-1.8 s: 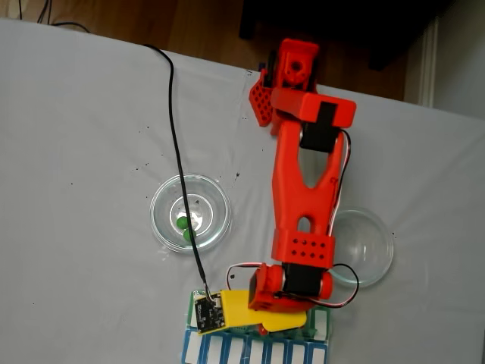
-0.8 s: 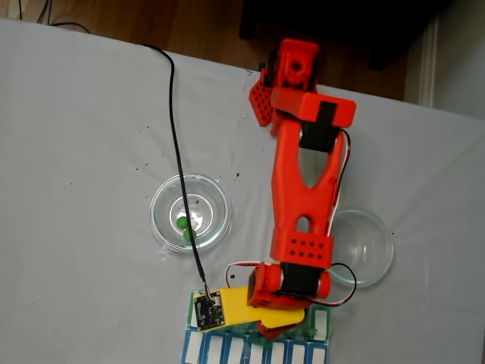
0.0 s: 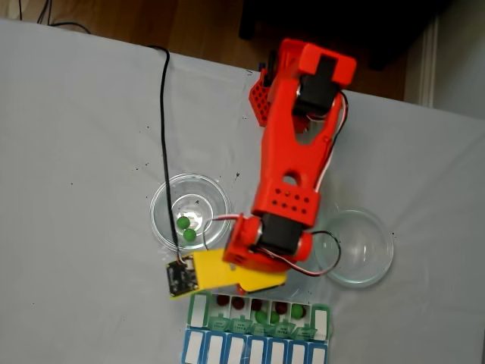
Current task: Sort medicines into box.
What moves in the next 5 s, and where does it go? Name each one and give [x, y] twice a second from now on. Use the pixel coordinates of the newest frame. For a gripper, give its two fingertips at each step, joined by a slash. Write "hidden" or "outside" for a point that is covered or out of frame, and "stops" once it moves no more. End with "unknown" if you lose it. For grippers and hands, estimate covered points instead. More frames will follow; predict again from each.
robot gripper: [249, 262]/[251, 270] [228, 245]/[229, 252] [207, 228]/[207, 234] [194, 216]/[192, 223] [192, 213]/[189, 220] [192, 212]/[186, 225] [192, 211]/[183, 231] stops

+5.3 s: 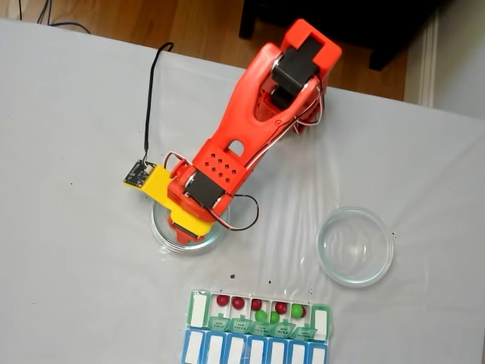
robot gripper: [194, 214]/[184, 234] [197, 216]/[189, 232] [201, 214]/[196, 228] [203, 212]/[199, 223] [204, 209]/[201, 218] [206, 206]/[204, 214] [207, 205]/[203, 223] [207, 205]/[203, 228] [207, 205]/[205, 225] [206, 207]/[205, 224] [205, 209]/[204, 223]

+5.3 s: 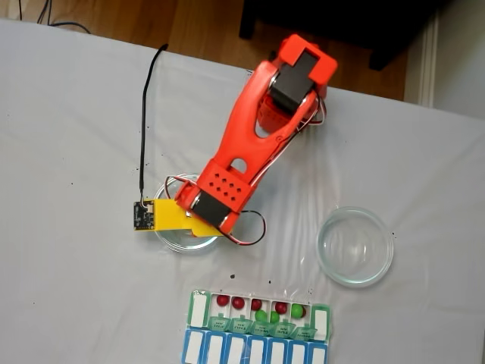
robot gripper: [204, 210]/[204, 222] [199, 210]/[198, 223] [213, 218]/[211, 232] [224, 248]/[223, 262] [236, 278]/[235, 292] [241, 300]/[241, 313] [239, 305]/[239, 319] [240, 300]/[240, 318] [216, 268]/[216, 283] [195, 227]/[194, 240] [191, 212]/[190, 225]

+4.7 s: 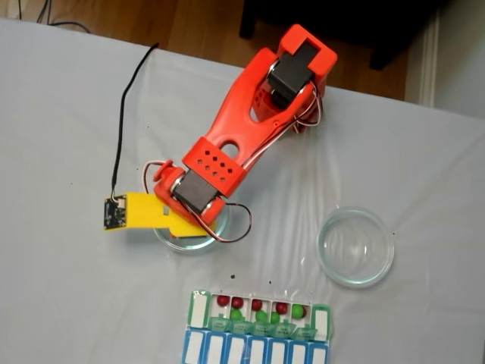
robot gripper: [192, 213]/[191, 225] [191, 212]/[189, 225] [183, 204]/[180, 223] [186, 202]/[182, 221] [183, 203]/[179, 228] [184, 207]/[180, 231] [186, 208]/[182, 233] [186, 209]/[182, 236] [186, 212]/[184, 236] stops

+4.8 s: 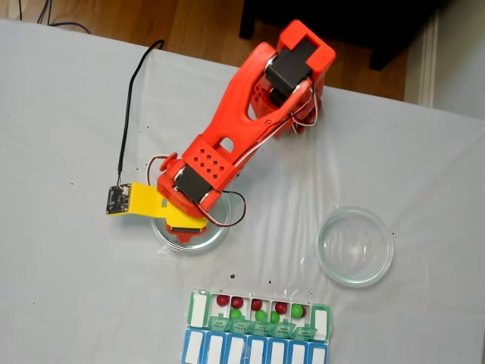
robot gripper: [187, 214]/[184, 235] [187, 214]/[185, 233] [188, 215]/[186, 231] [188, 216]/[186, 229] [190, 213]/[189, 226] [201, 227]/[199, 240] [217, 262]/[217, 276] [216, 290]/[216, 303] [218, 301]/[218, 314] [221, 307]/[222, 322] [218, 307]/[219, 331]

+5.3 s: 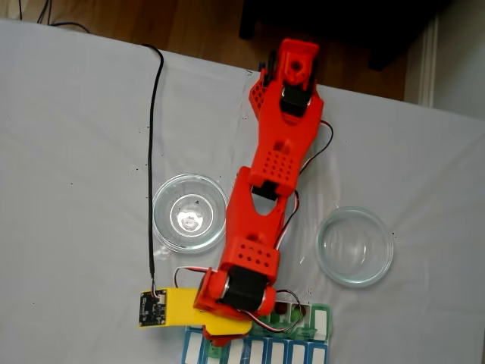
robot gripper: [217, 306]/[217, 337] [214, 281]/[217, 300] [226, 258]/[228, 270] [268, 262]/[270, 270] [299, 309]/[301, 317] [312, 339]/[316, 344] [310, 340]/[314, 347] [305, 327]/[308, 334] [301, 312]/[304, 319] [298, 316]/[301, 322] [294, 325]/[298, 331]

